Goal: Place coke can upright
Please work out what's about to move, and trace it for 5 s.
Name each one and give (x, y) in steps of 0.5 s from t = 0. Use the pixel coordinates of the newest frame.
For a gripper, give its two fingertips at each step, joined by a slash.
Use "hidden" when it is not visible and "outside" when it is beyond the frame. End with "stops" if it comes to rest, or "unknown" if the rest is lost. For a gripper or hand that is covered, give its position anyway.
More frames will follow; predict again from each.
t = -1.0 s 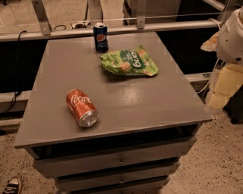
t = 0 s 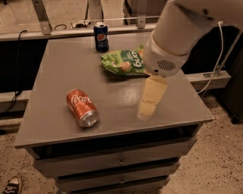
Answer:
red coke can: (82, 108) (82, 108) (82, 108) (82, 108) (82, 108) (82, 106) (81, 104) (79, 98) (70, 82) (62, 68) (62, 63)
robot gripper: (143, 117)/(147, 54) (103, 114)/(117, 56) (77, 105)/(107, 60) (69, 108)/(107, 70) (61, 111)/(106, 81) (64, 108)/(99, 85) (67, 106)/(93, 90) (66, 98)/(85, 87) (55, 81)/(74, 72) (46, 65)/(63, 56) (44, 60)/(60, 50)

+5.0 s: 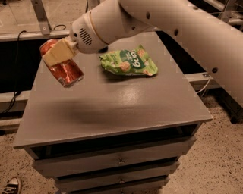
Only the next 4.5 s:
red coke can: (62, 63) (60, 65) (62, 71) (69, 79) (75, 84) (76, 87) (78, 90) (79, 93) (79, 95) (79, 95)
robot gripper: (44, 60)/(60, 50) (44, 61)/(59, 51) (47, 67)/(62, 53) (55, 76)/(69, 60) (63, 83)/(75, 66) (65, 87)/(77, 69) (69, 90)/(80, 72) (71, 95)/(82, 76) (71, 105)/(84, 80) (84, 111)/(98, 68)

